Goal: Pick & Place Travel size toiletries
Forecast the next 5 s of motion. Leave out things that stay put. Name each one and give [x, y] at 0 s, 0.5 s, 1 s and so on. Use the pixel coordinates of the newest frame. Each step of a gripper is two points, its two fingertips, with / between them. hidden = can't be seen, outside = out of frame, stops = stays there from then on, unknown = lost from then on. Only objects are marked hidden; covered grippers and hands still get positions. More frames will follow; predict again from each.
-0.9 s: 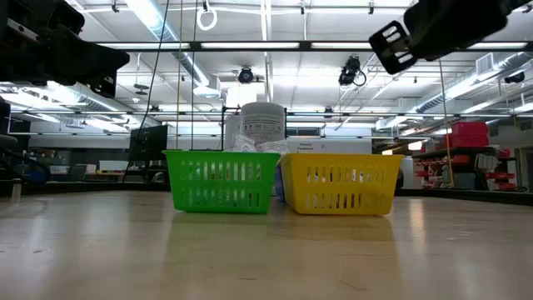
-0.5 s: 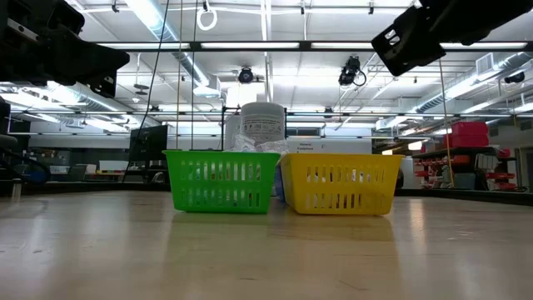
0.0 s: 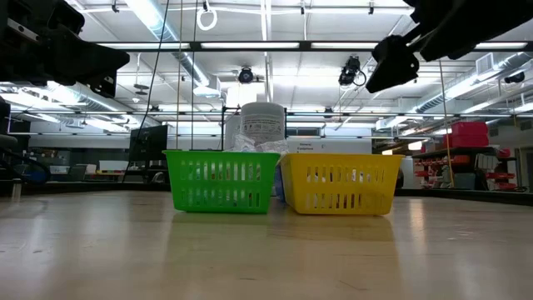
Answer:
robot's right gripper: [420, 61]/[368, 90] [426, 40]/[390, 63] [388, 86]/[387, 86] [413, 95]/[412, 96] [444, 67]/[443, 68] [439, 72]/[438, 73] [446, 75]/[445, 76] [452, 61]/[451, 62] [445, 56]/[443, 57] [436, 62]/[434, 63] [436, 62]/[434, 63]

